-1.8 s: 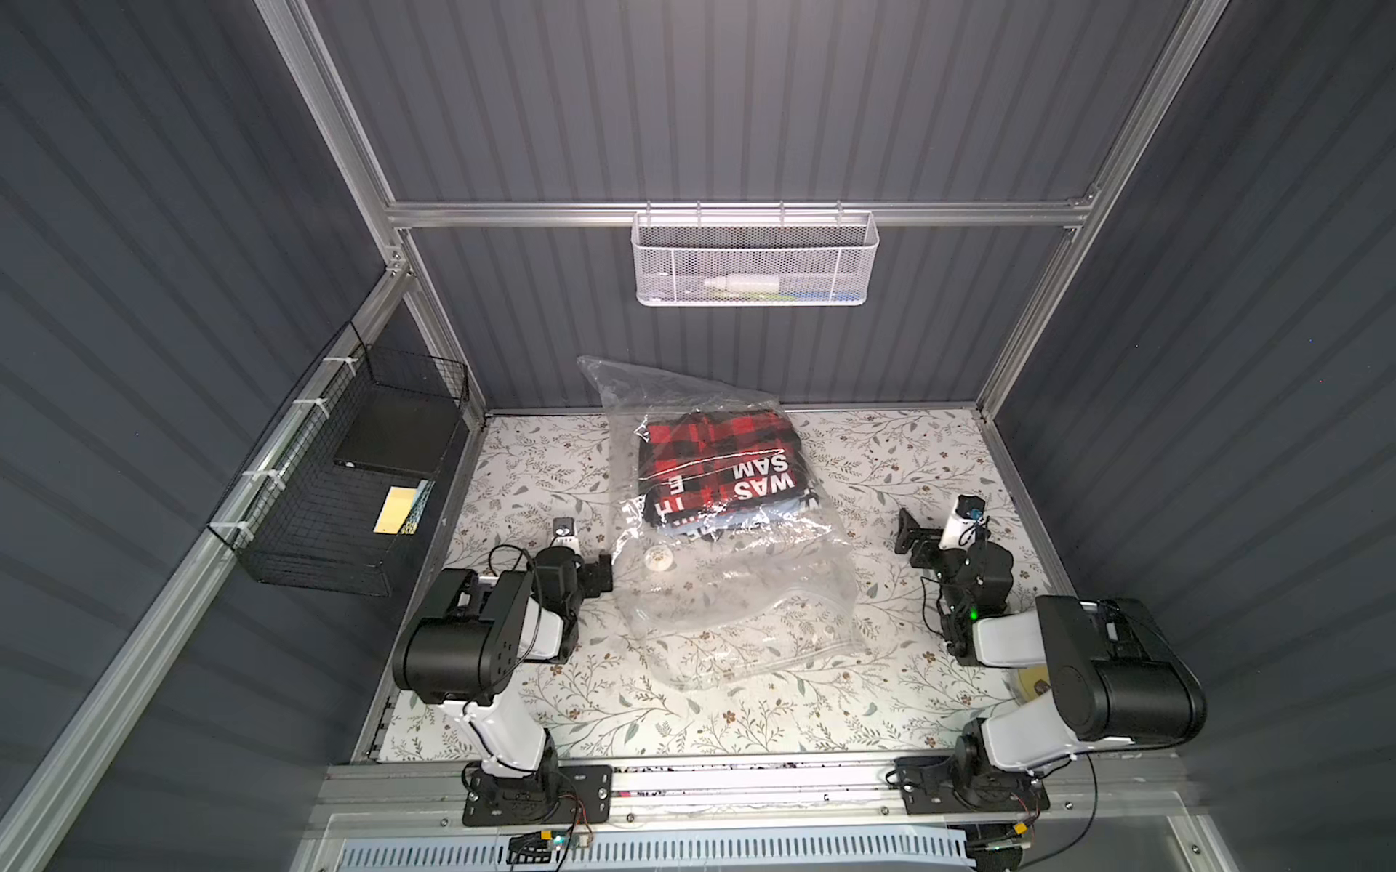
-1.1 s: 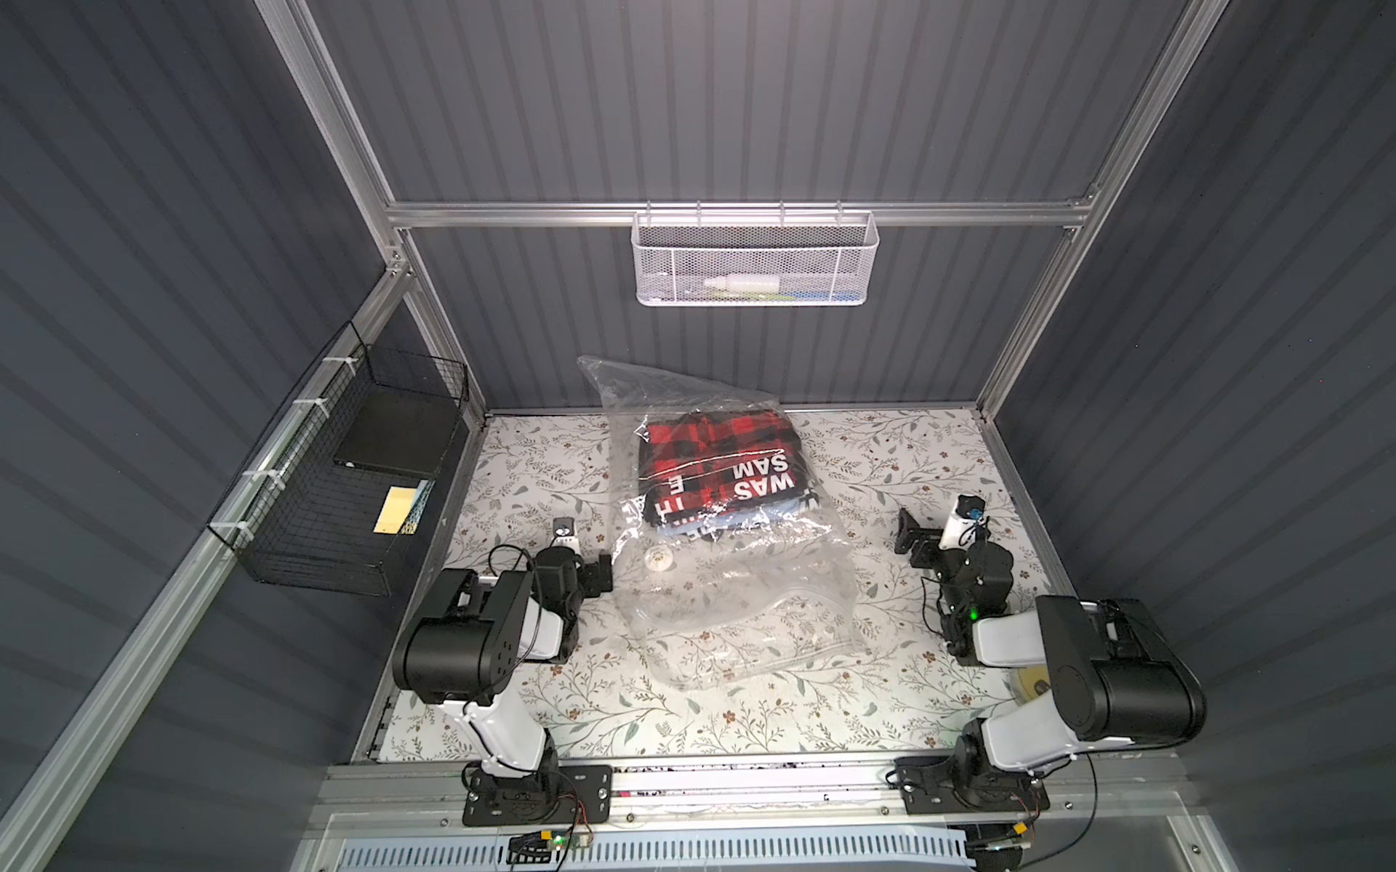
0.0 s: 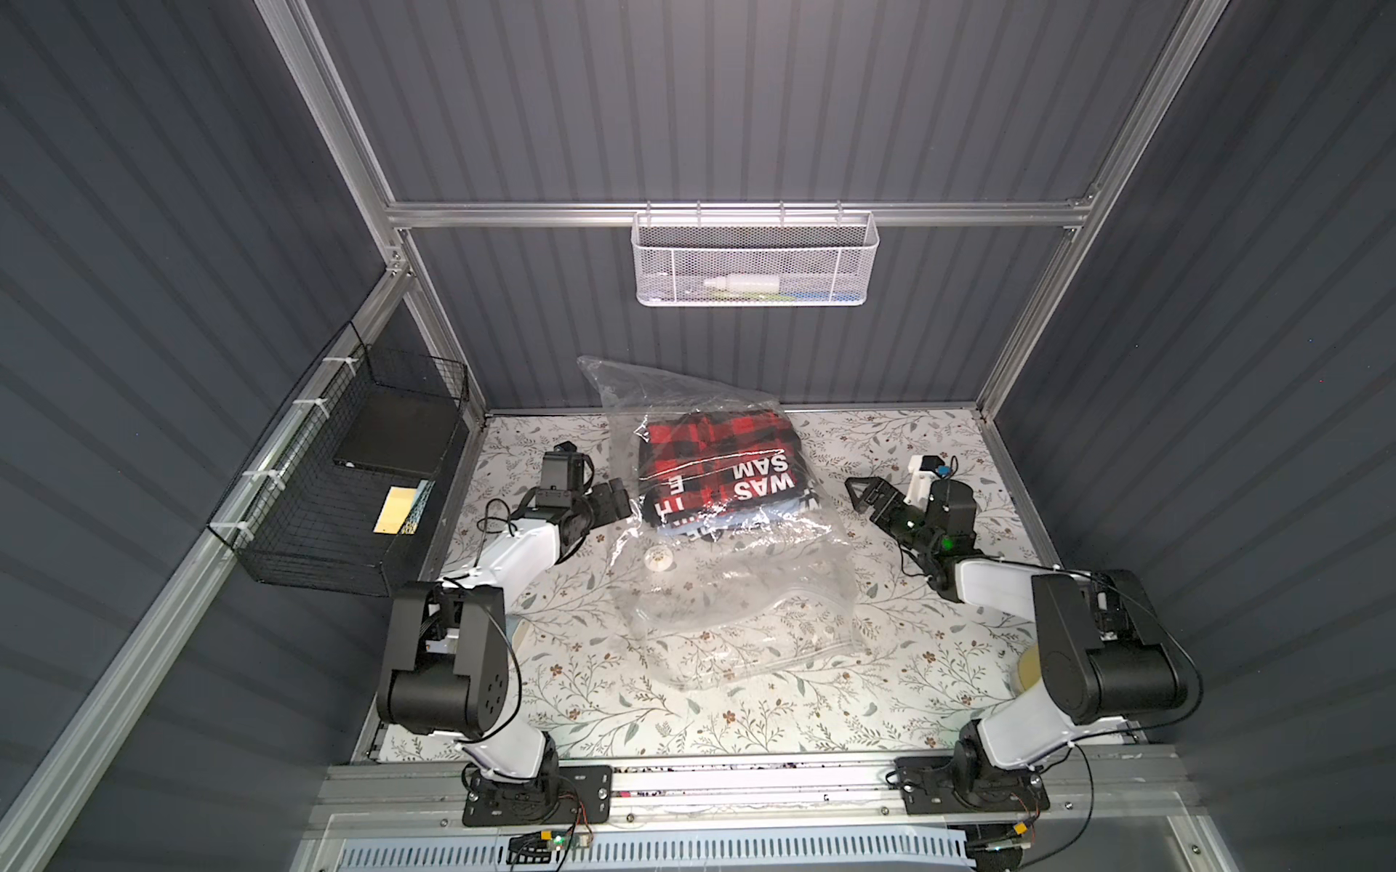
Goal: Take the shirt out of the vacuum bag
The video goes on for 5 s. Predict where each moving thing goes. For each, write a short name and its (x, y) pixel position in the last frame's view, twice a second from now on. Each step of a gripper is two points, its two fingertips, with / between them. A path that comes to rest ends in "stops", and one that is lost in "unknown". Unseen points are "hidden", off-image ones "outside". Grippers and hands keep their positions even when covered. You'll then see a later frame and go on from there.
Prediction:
red plaid shirt with white lettering: (722, 464) (722, 464) (720, 464) (706, 462) (692, 464) (688, 472) (684, 482) stops
robot's left gripper: (586, 510)/(629, 495) (597, 519)/(640, 504) (609, 527)/(644, 512) (639, 533)/(674, 522) (657, 561)/(700, 556) (645, 540)/(697, 533) (651, 509)/(706, 503) (824, 523)/(879, 556) (818, 541)/(860, 574) (795, 510)/(805, 517) (791, 499)/(791, 499)
robot's right gripper: (847, 482)/(874, 502) (820, 468)/(845, 485) (783, 455)/(810, 470) (744, 436)/(776, 446) (702, 440)/(736, 442) (710, 428)/(749, 429) (774, 384)/(818, 391) (873, 378)/(925, 400) (928, 394)/(979, 425) (914, 455)/(957, 480) (889, 486)/(913, 506)

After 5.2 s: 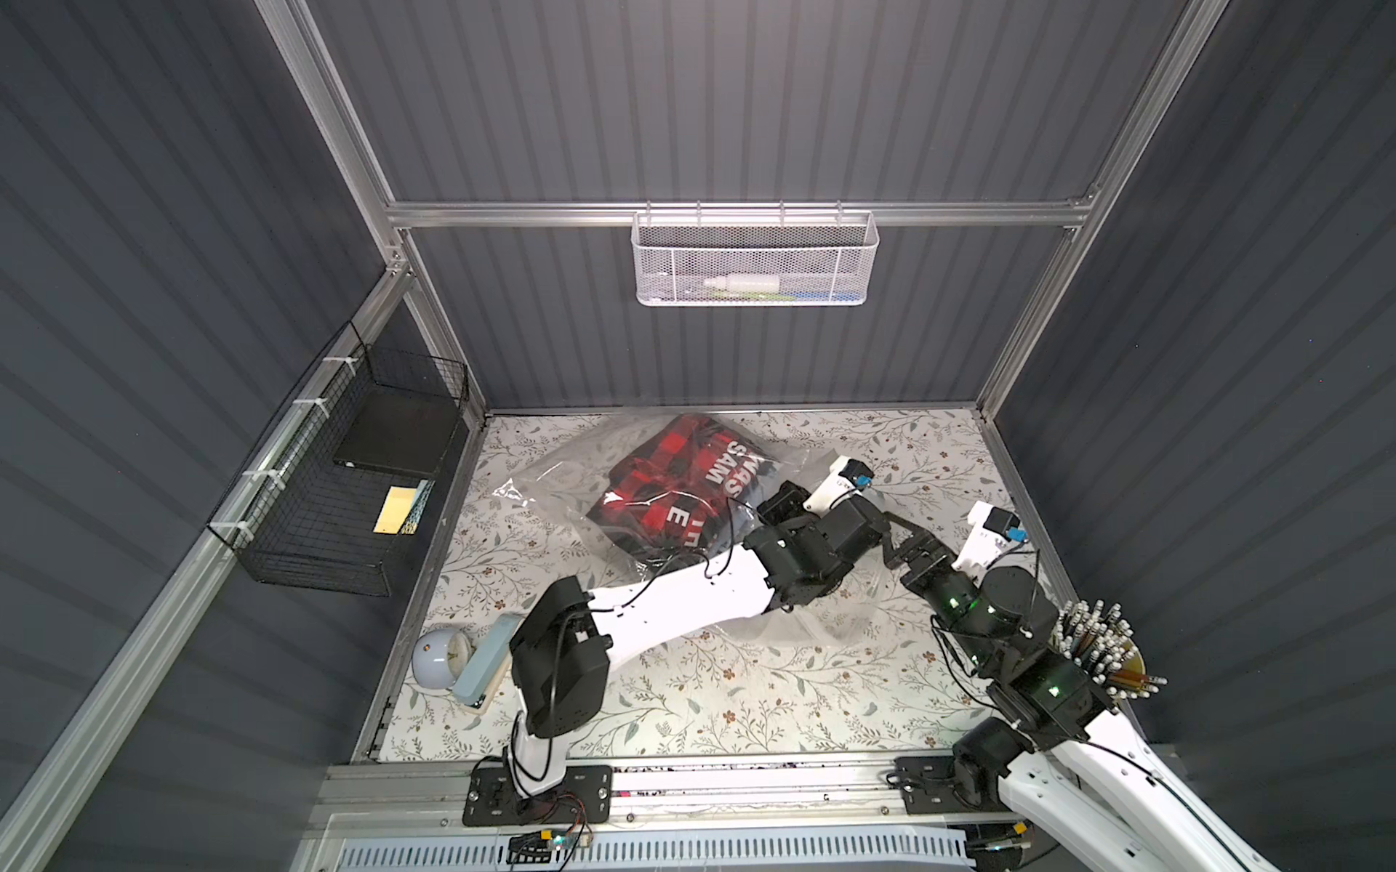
robot's left gripper: (786, 484)/(786, 484) (777, 471)/(777, 471) (762, 464)/(762, 464) (756, 474)/(756, 474) (758, 477)/(758, 477) (758, 478)/(758, 478) (753, 486)/(753, 486) (751, 490)/(751, 490) (744, 496)/(744, 496) stops
robot's right gripper: (885, 514)/(912, 534) (867, 529)/(899, 549) (804, 540)/(828, 553) (772, 533)/(795, 541) (768, 586)/(795, 589) (760, 574)/(791, 579) (738, 538)/(764, 544) (717, 516)/(738, 522) (708, 505)/(727, 512) (708, 498)/(727, 505) (705, 494)/(723, 502)

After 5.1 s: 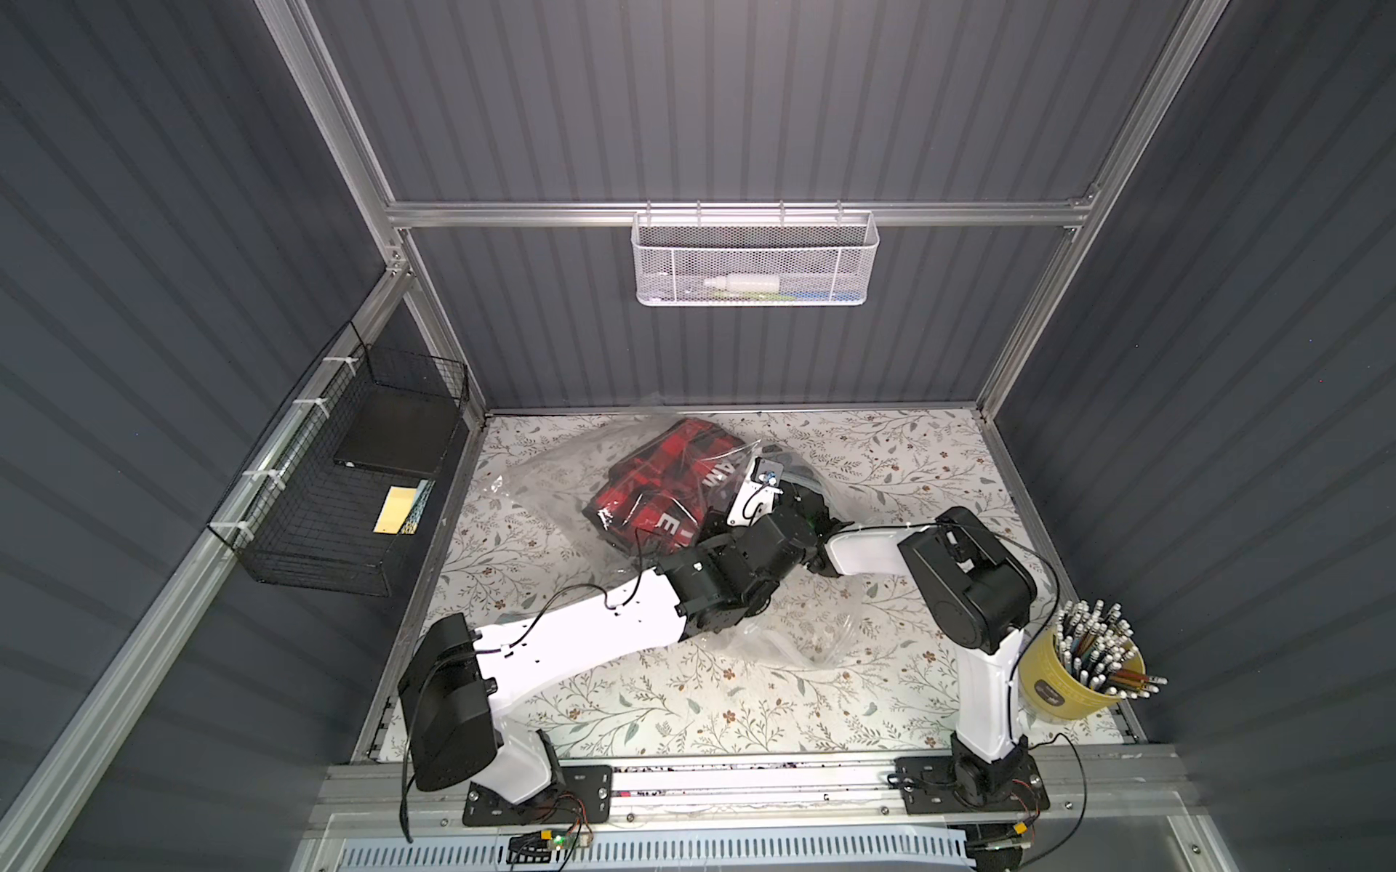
red plaid shirt with white lettering: (667, 488) (665, 488) (665, 488) (668, 490) (673, 493) (681, 497) (696, 505) (727, 520) (765, 537) (787, 549) (809, 560)
robot's right gripper: (704, 493)/(723, 500) (703, 491)/(718, 498) (702, 487)/(713, 491) (708, 490)/(711, 491) (719, 495)/(722, 496) (729, 499)/(731, 499) (741, 506)/(744, 507) (766, 515)/(768, 515) (785, 520)/(788, 520) (786, 517)/(788, 517) (807, 527)/(809, 526)

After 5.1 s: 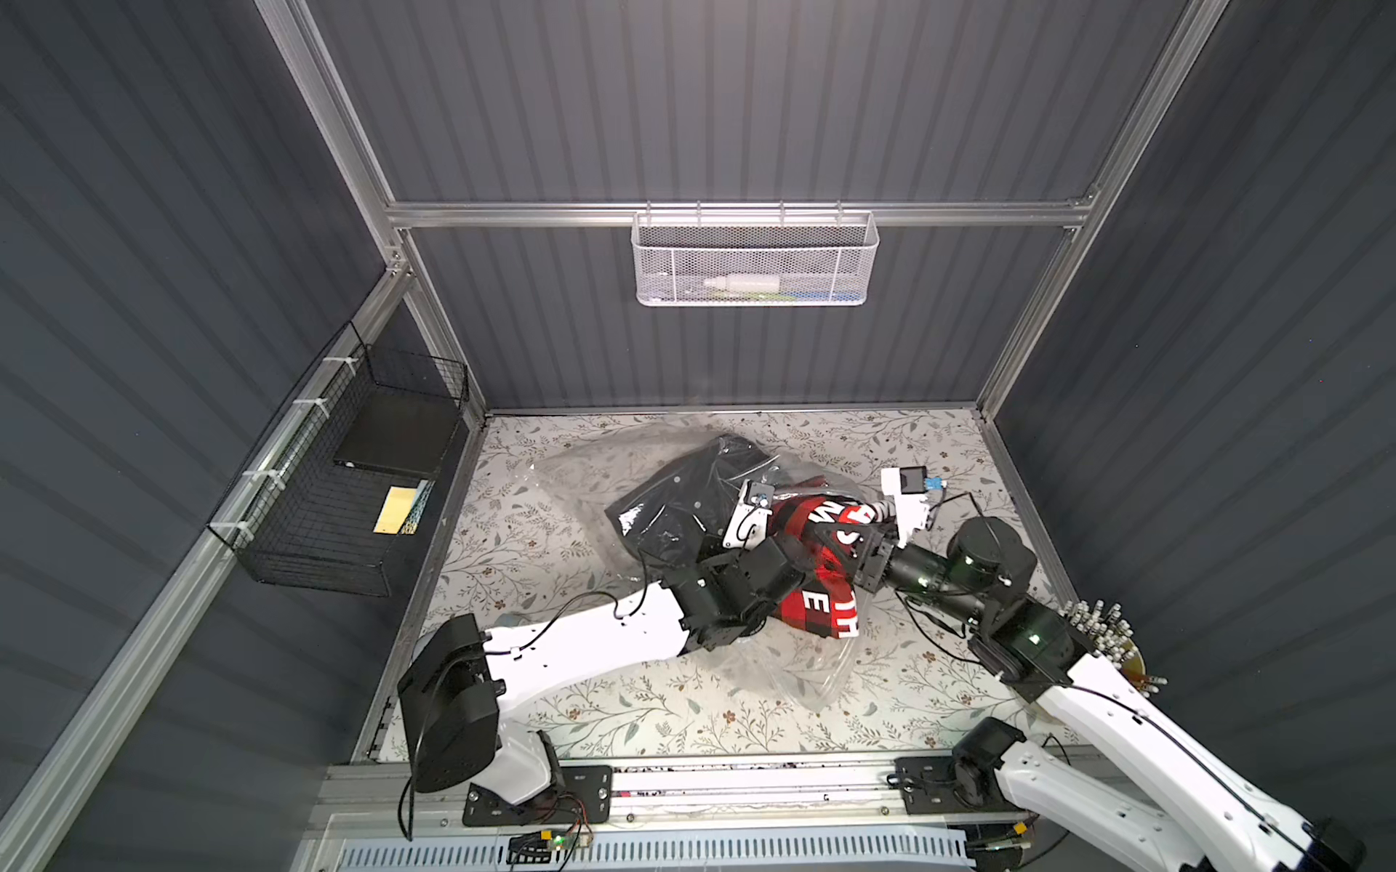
red plaid shirt with white lettering: (814, 562) (850, 532) (886, 482) (928, 442) (960, 425) (931, 454) (901, 484) (909, 488) stops
robot's right gripper: (818, 526)/(820, 525) (864, 487)/(866, 486) (903, 447)/(906, 446) (964, 379)/(968, 381) (971, 384)/(973, 386) (937, 428)/(938, 431) (941, 463)/(943, 466) (938, 495)/(940, 498) (930, 506)/(941, 524) (939, 481)/(950, 501) (904, 491)/(913, 510)

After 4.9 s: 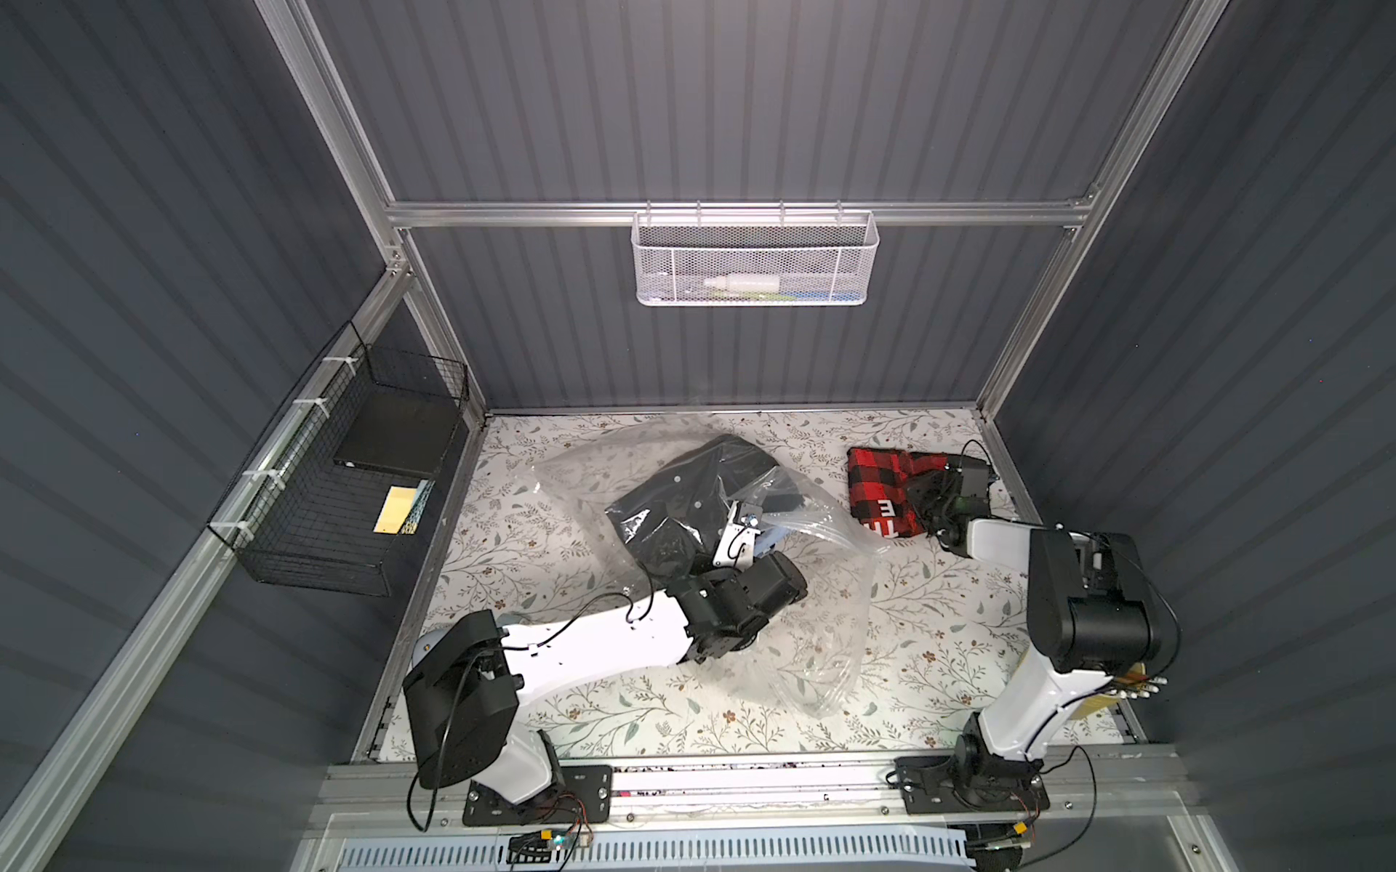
robot's left gripper: (718, 544)/(718, 544) (721, 545)/(721, 545) (728, 537)/(728, 537) (744, 506)/(744, 506) (748, 495)/(748, 495) (743, 495)/(743, 495) (737, 503)/(737, 503) stops
robot's right gripper: (908, 481)/(917, 500) (904, 464)/(916, 482) (905, 459)/(919, 472) (855, 527)/(865, 534) (786, 577)/(802, 582) (759, 572)/(774, 577) (734, 542)/(748, 548) (727, 534)/(740, 540) (730, 530)/(743, 538) (731, 521)/(744, 530) (732, 513)/(733, 514)

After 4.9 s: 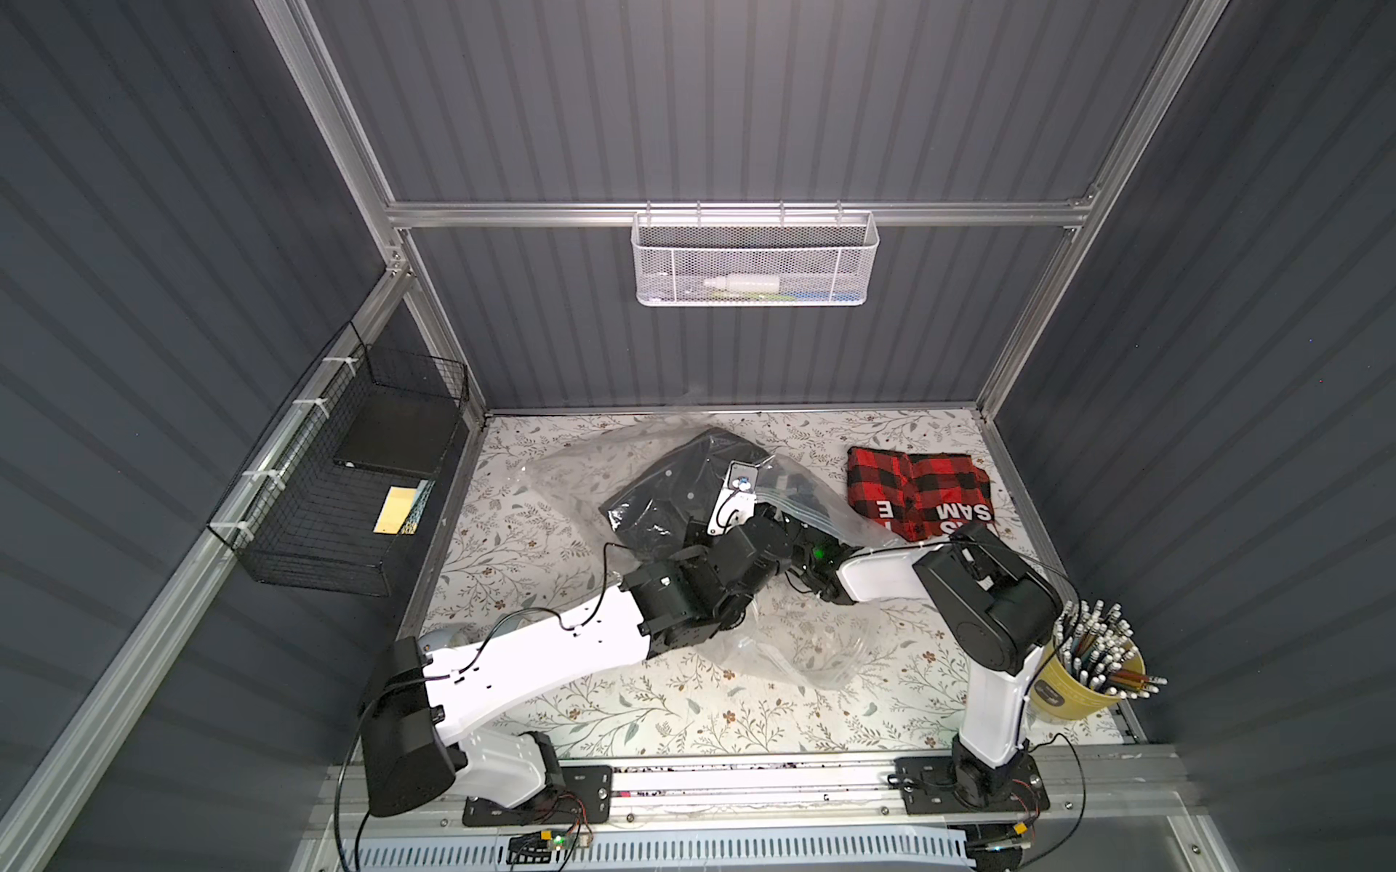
black button shirt: (689, 497) (689, 497) (704, 505) (726, 522) (747, 540) (765, 556) (777, 571) (791, 568) (808, 563) (827, 557) (866, 528)
robot's right gripper: (733, 516)/(736, 519) (732, 501)/(733, 501) (749, 519)/(750, 519) (765, 522)/(766, 523) (771, 523)/(772, 523) (773, 517)/(774, 517) (786, 514)/(787, 514) (812, 507)/(812, 507) (821, 479)/(822, 479) (832, 474)/(832, 474) (904, 435)/(904, 435)

